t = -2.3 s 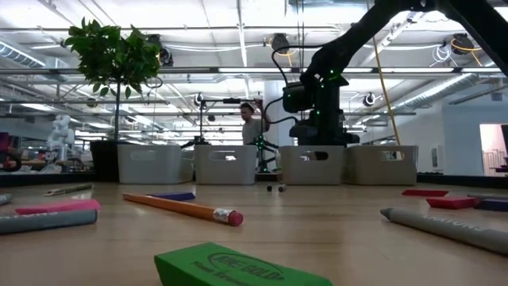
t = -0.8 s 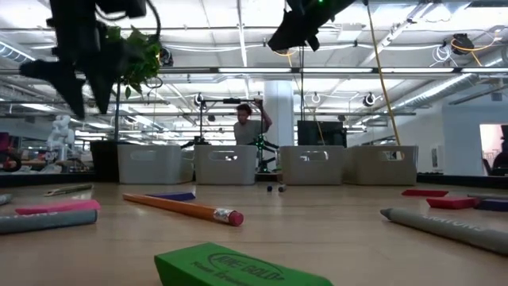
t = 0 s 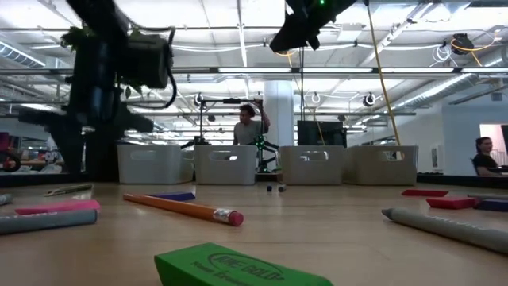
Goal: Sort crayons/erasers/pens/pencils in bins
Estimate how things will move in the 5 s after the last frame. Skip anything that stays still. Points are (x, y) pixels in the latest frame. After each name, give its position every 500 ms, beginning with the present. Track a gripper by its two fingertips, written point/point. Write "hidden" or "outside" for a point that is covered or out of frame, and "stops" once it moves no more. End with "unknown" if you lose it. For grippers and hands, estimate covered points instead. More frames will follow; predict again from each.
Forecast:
dark pen: (69, 190) (82, 189) (93, 180) (109, 179) (123, 189) (123, 189) (115, 189) (102, 189) (77, 189) stops
robot's left gripper: (74, 179)/(89, 180) (80, 192)/(91, 192) (82, 193)/(86, 193) (172, 126)/(172, 126) (183, 97)/(185, 96) (145, 131)/(157, 129) (140, 176)/(151, 174) (132, 191)/(145, 191) (116, 162)/(128, 161) (86, 176)/(107, 177) (97, 188)/(108, 188)
robot's right gripper: (271, 47)/(273, 50) (271, 47)/(273, 50) (273, 40)/(275, 43) (284, 41)/(287, 45) (288, 59)/(291, 66) (286, 58)/(290, 66) (282, 30)/(287, 43) (287, 13)/(292, 29) (288, 8)/(293, 25) (292, 14)/(298, 32) (301, 26)/(306, 41)

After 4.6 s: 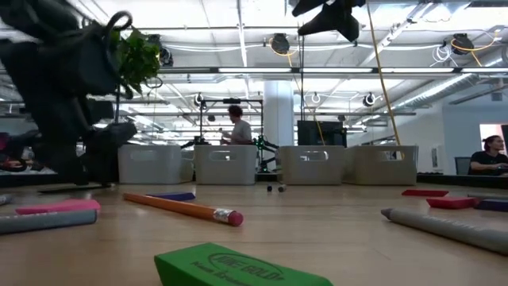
dark pen: (77, 189) (77, 189) (75, 189) (76, 182) (78, 174) (110, 132) (155, 83) hidden hidden hidden hidden
robot's left gripper: (88, 187)/(108, 186) (100, 189)/(108, 189) (106, 192)/(109, 192) (106, 190)/(109, 190) (112, 178)/(114, 177) (138, 152)/(140, 150) (199, 34)/(199, 31) outside outside outside outside
robot's right gripper: (293, 16)/(299, 33) (303, 28)/(307, 43) (307, 24)/(309, 40) (312, 14)/(312, 33) (314, 9)/(314, 29) outside/(304, 17) outside/(274, 0) outside outside outside outside

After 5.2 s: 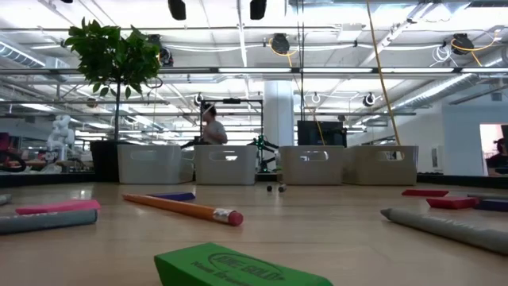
dark pen: hidden hidden (274, 52) (302, 144) hidden hidden hidden hidden hidden hidden hidden
robot's left gripper: outside outside outside outside (182, 26)/(185, 18) (192, 38)/(195, 31) (192, 40)/(195, 33) (189, 39)/(192, 31) (198, 62)/(206, 46) stops
robot's right gripper: outside outside (260, 48)/(261, 48) (300, 139)/(300, 140) (302, 166)/(303, 167) (295, 160)/(300, 161) (261, 61)/(266, 67) (264, 58)/(273, 66) (273, 147)/(286, 149) (278, 182)/(291, 184) (285, 193)/(293, 195)

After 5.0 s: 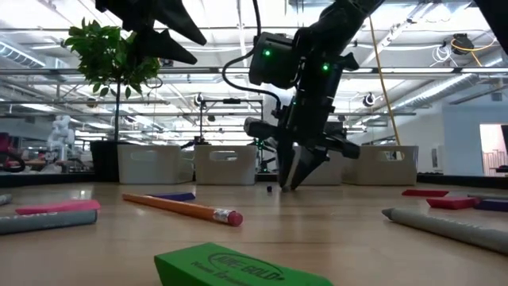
gray crayon: (287, 188) (296, 173) (290, 150) (260, 148) (230, 146) hidden hidden hidden hidden hidden hidden
robot's left gripper: (198, 61)/(206, 43) (198, 61)/(205, 42) (200, 60)/(207, 43) (189, 31)/(194, 13) (182, 16)/outside (181, 18)/outside (182, 17)/outside (187, 41)/(193, 23) (212, 89)/(225, 73) (271, 129)/(293, 120) (264, 169)/(286, 166)
robot's right gripper: (285, 193)/(293, 195) (297, 191)/(298, 191) (288, 119)/(290, 120) (243, 88)/(244, 89) (219, 133)/(221, 134) (229, 160)/(231, 160) (231, 174)/(234, 173) (225, 105)/(234, 106) (286, 18)/(294, 25) (341, 24)/(347, 34) (345, 18)/(349, 29)

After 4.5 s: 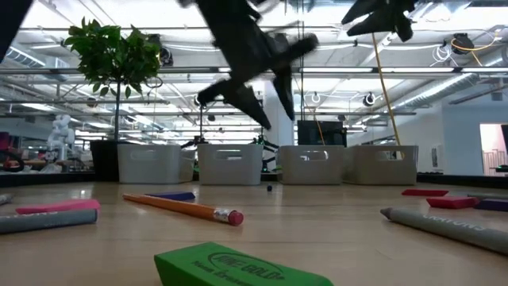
dark blue crayon: (269, 188) (269, 188) (268, 188) (266, 188) (257, 159) (249, 130) (242, 107) hidden hidden hidden hidden
robot's left gripper: (271, 129)/(293, 120) (264, 169)/(286, 166) (260, 187)/(282, 186) (261, 194)/(263, 194) (259, 182)/(262, 182) (261, 99)/(263, 98) (239, 119)/(241, 119) (234, 160)/(237, 160) (231, 167)/(236, 167) (225, 133)/(237, 132) (221, 48)/(232, 43)
robot's right gripper: (341, 24)/(347, 34) (345, 18)/(349, 29) (345, 17)/(349, 29) (345, 16)/(349, 28) (345, 15)/(349, 27) outside/(340, 5) outside/(339, 3) outside/(339, 3) outside/(340, 13) (360, 76)/(360, 85) (420, 172)/(416, 169)

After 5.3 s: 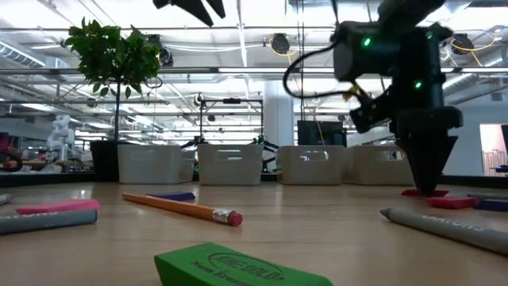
red eraser: (425, 193) (425, 193) (410, 182) (350, 127) (271, 68) (268, 83) (268, 83) (267, 83) (267, 81) (267, 79) (228, 88)
robot's left gripper: (213, 27)/(224, 19) (214, 19)/(225, 10) outside (143, 39)/(152, 24) (208, 86)/(220, 62) (240, 93)/(251, 63) (257, 94)/(271, 64) (260, 93)/(274, 62) (261, 90)/(269, 73) (266, 79)/(267, 76) (232, 96)/(233, 95)
robot's right gripper: (428, 195)/(425, 190) (430, 202)/(428, 199) (426, 202)/(424, 200) (340, 118)/(340, 121) (273, 70)/(273, 71) (269, 85)/(269, 86) (267, 83)/(267, 85) (266, 84)/(266, 85) (267, 80)/(267, 82) (266, 77)/(266, 80) (279, 2)/(282, 18)

